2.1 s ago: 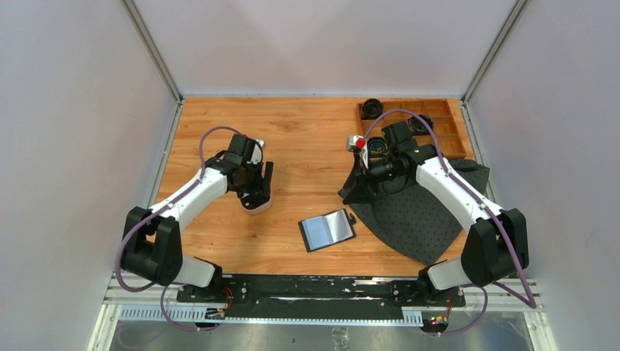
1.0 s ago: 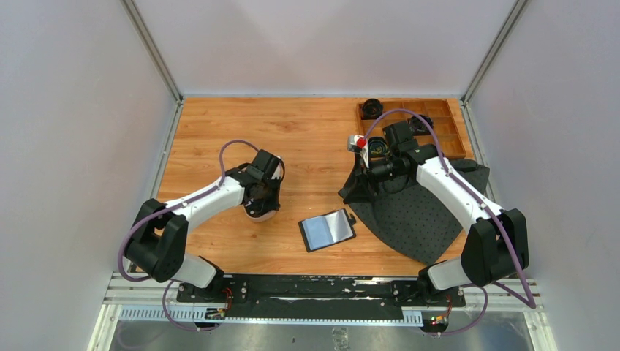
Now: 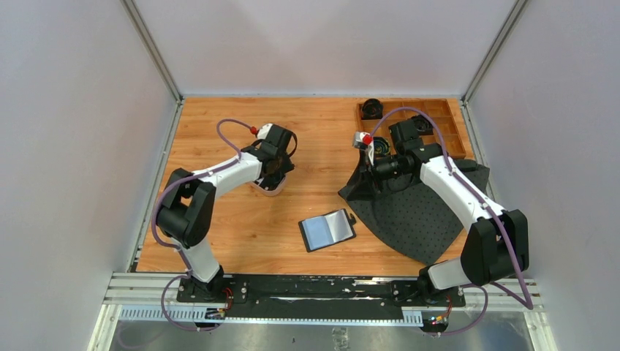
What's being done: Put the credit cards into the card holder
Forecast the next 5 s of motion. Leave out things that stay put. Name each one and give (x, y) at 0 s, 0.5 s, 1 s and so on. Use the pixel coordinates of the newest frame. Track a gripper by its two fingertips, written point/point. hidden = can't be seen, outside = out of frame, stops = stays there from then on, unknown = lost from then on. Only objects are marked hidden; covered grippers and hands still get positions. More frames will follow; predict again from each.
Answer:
robot's left gripper: (282, 170)/(289, 167) (265, 160)/(287, 159) (259, 147)/(287, 143) (266, 127)/(288, 113) (268, 124)/(289, 109) (268, 119)/(290, 108) (269, 151)/(295, 156) (262, 169)/(287, 180) (256, 168)/(279, 176) (262, 167)/(279, 171) (256, 170)/(271, 172)
robot's right gripper: (347, 198)/(347, 185) (347, 198)/(347, 185) (352, 194)/(353, 181) (372, 182)/(375, 170) (377, 182)/(380, 170) (376, 182)/(380, 170) (377, 181)/(380, 169) (374, 184)/(377, 171) (357, 188)/(363, 175) stops

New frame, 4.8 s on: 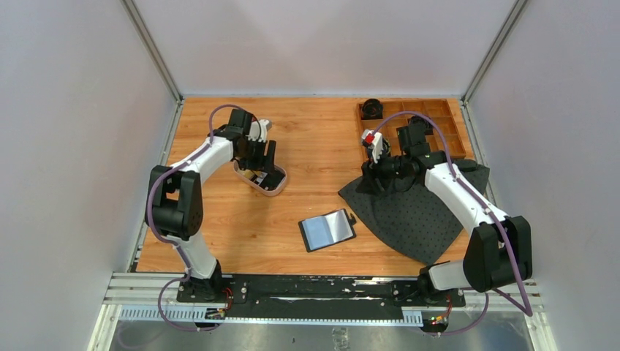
silver credit card: hidden hidden hidden hidden hidden hidden hidden (268, 175) (264, 166) (263, 163) (287, 183)
robot's left gripper: (258, 170)/(274, 172) (255, 176)/(268, 177) (259, 180)/(268, 180) (266, 180)/(271, 180) (274, 177)/(276, 176) (271, 172)/(271, 172) (270, 172)/(270, 172) (270, 173)/(273, 172) (270, 171)/(270, 171) (256, 155)/(256, 155) (296, 194)/(296, 195)
robot's right gripper: (356, 190)/(362, 179) (356, 190)/(362, 179) (356, 190)/(362, 179) (356, 190)/(362, 179) (356, 190)/(362, 179) (351, 194)/(356, 182) (308, 182)/(309, 170) (286, 179)/(291, 173) (284, 178)/(289, 171) (293, 183)/(292, 171) (340, 217)/(332, 194)

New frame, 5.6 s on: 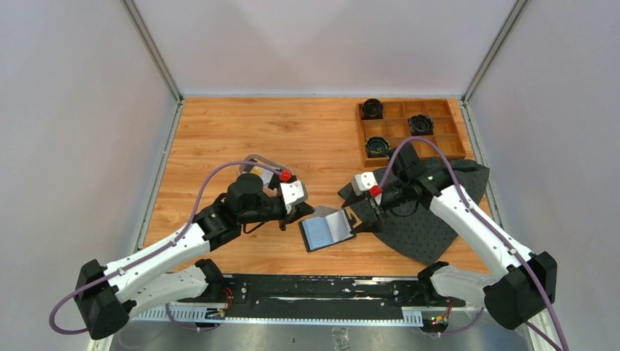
silver credit card: (325, 212) (328, 214) (331, 216) (333, 219) (335, 221) (334, 209) (333, 199) (331, 200) (330, 207) (331, 215) (332, 218)
robot's left gripper: (314, 211)/(314, 211) (318, 214)/(318, 214) (321, 215)/(321, 215) (325, 218)/(325, 218) (321, 208)/(327, 222) (305, 202)/(320, 220) (323, 202)/(331, 208) (334, 205)/(334, 205) (328, 220)/(328, 220) (330, 224)/(330, 224) (324, 216)/(327, 222)
robot's right gripper: (350, 232)/(342, 208) (347, 230)/(340, 209) (345, 227)/(339, 208) (335, 221)/(331, 205) (331, 216)/(331, 216) (338, 199)/(338, 199) (335, 190)/(335, 190) (336, 190)/(336, 190) (341, 207)/(339, 194) (336, 212)/(334, 205) (335, 209)/(335, 209)

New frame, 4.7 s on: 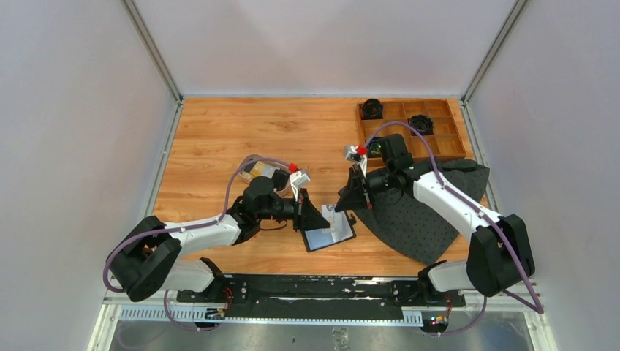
silver credit card: (331, 217) (332, 218) (337, 229) (336, 231) (336, 231) (337, 230) (337, 227) stops
robot's left gripper: (330, 224)/(330, 225) (307, 204)/(316, 217) (290, 212)/(304, 222) (284, 217)/(297, 221) (284, 220)/(298, 222) (285, 222)/(298, 223) (285, 224)/(299, 225) (287, 231)/(298, 230) (300, 231)/(306, 231) (314, 229)/(318, 230) (312, 233)/(313, 233)
robot's right gripper: (334, 209)/(334, 209) (338, 210)/(338, 210) (342, 221)/(342, 221) (342, 223)/(342, 223) (341, 223)/(341, 223) (341, 220)/(341, 220) stops

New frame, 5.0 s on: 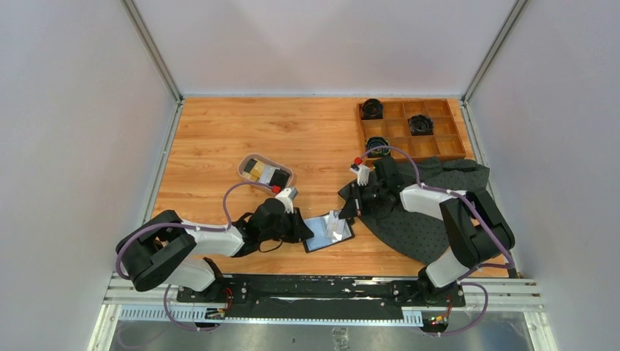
silver credit card: (334, 226) (333, 229) (331, 230) (328, 231) (327, 232) (325, 233) stops
robot's left gripper: (312, 233)/(313, 233) (313, 233)/(314, 233) (313, 233)/(314, 233) (313, 234)/(314, 234) (313, 234)/(314, 234) (313, 234)/(314, 234) (313, 234)/(315, 234) (312, 228)/(317, 229) (306, 228)/(312, 229) (301, 228)/(307, 228) (299, 236)/(301, 236)
robot's right gripper: (339, 216)/(339, 216) (337, 219)/(337, 219) (334, 220)/(334, 220) (330, 222)/(330, 222) (328, 223)/(328, 223) (326, 223)/(326, 223) (321, 224)/(325, 224) (319, 225)/(326, 222) (320, 224)/(328, 216) (329, 223)/(329, 221) (332, 226)/(332, 226)

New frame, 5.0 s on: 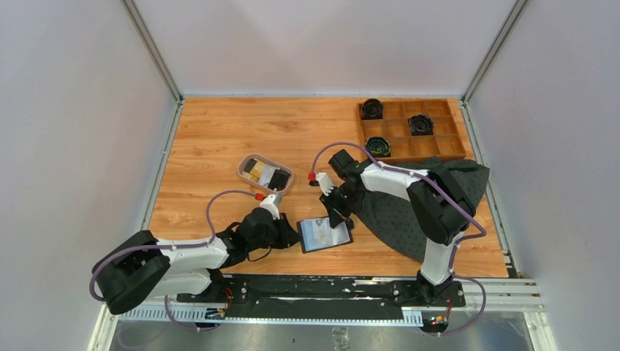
robot's left gripper: (299, 236)/(301, 236) (302, 237)/(304, 237) (303, 237)/(305, 237) (297, 220)/(312, 225) (296, 224)/(309, 227) (303, 230)/(311, 231) (308, 228)/(316, 228) (310, 232)/(318, 230) (311, 232)/(321, 230) (307, 214)/(315, 215) (290, 196)/(306, 206)
robot's right gripper: (332, 227)/(332, 227) (328, 229)/(328, 229) (326, 230)/(326, 229) (324, 225)/(324, 224) (327, 231)/(327, 231) (330, 231)/(330, 231) (330, 230)/(330, 230) (330, 231)/(330, 231) (330, 230)/(331, 230) (333, 219)/(335, 216) (340, 218)/(335, 201)

